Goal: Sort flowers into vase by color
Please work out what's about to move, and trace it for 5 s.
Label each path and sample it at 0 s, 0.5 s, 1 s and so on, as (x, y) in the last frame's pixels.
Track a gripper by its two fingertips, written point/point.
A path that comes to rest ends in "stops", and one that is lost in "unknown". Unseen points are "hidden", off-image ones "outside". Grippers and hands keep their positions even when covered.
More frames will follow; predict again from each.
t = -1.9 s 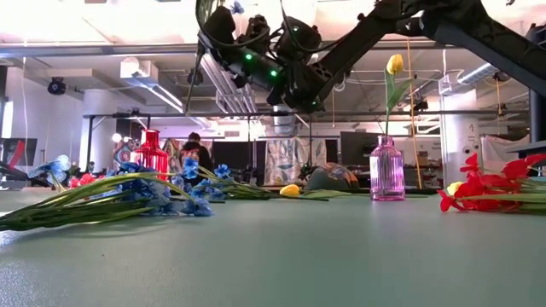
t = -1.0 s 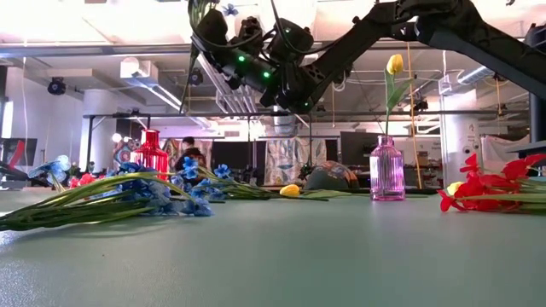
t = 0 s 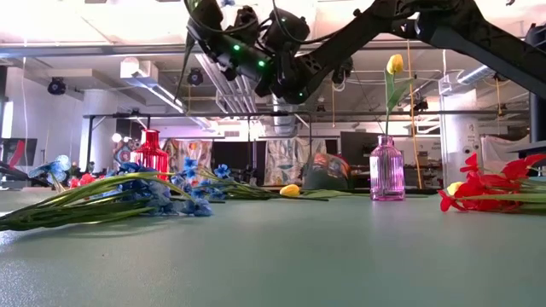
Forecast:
blue flower bunch: (195, 19) (197, 11) hidden hidden hidden hidden hidden hidden hidden hidden (148, 21)
robot's left gripper: outside outside outside outside outside outside outside outside outside outside (150, 6)/(150, 6)
robot's right gripper: (190, 26)/(190, 27) (189, 8)/(189, 9) outside outside outside outside outside outside outside outside outside

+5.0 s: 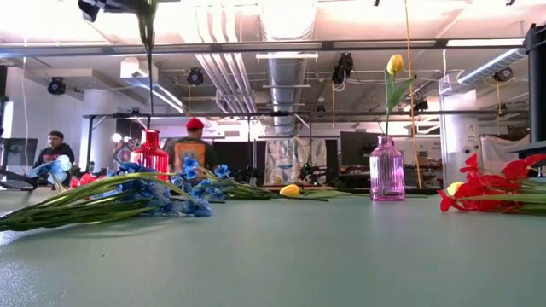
blue flower bunch: (148, 21) (149, 36) (151, 51) (152, 64) (155, 83) stops
robot's left gripper: (150, 6)/(150, 6) (153, 28)/(153, 28) (153, 42)/(154, 40) (143, 53)/(149, 44) (134, 55)/(142, 38) (111, 54)/(120, 37) (111, 51)/(119, 32) (109, 52)/(120, 39) stops
robot's right gripper: outside outside outside outside outside outside/(265, 8) (265, 62)/(273, 68) (265, 79)/(278, 87) (243, 110)/(257, 112) (268, 121)/(280, 127) (312, 101)/(323, 118)

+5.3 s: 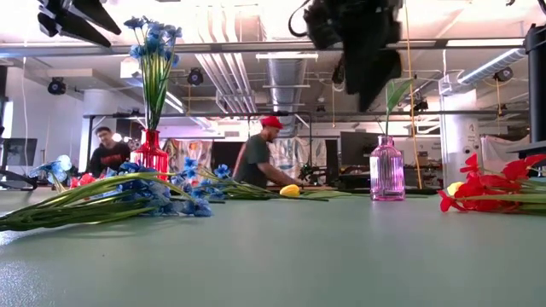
red flower bunch: (500, 189) (500, 189) (500, 189) (500, 189) (498, 189) (496, 189) (457, 118) (400, 35) (362, 12) hidden hidden
robot's left gripper: (110, 39)/(120, 28) (126, 38)/(129, 18) (128, 23)/outside (126, 26)/(127, 0) (128, 11)/outside outside outside outside outside outside outside
robot's right gripper: (356, 92)/(366, 109) (399, 77)/(408, 96) (443, 109)/(458, 120) outside outside outside (544, 160)/outside (380, 17)/(381, 20) outside outside outside

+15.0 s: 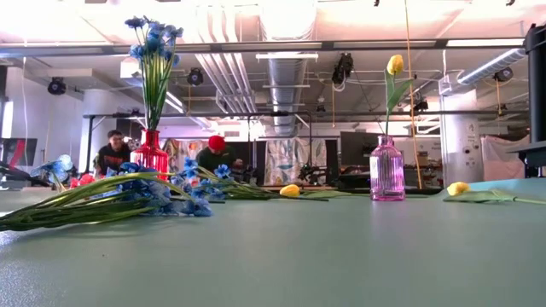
yellow tulip: (486, 194) (486, 194) (486, 194) (486, 194) (486, 194) (486, 194) (485, 195) (480, 195) (457, 182) (455, 193) (454, 200)
robot's right gripper: outside outside outside (399, 88)/(415, 87) (447, 138)/(464, 133) (480, 181)/(500, 173) (501, 209)/(518, 202) (505, 206)/(506, 206) (474, 182)/(478, 182) (455, 200)/(477, 200) (456, 214)/(458, 214)

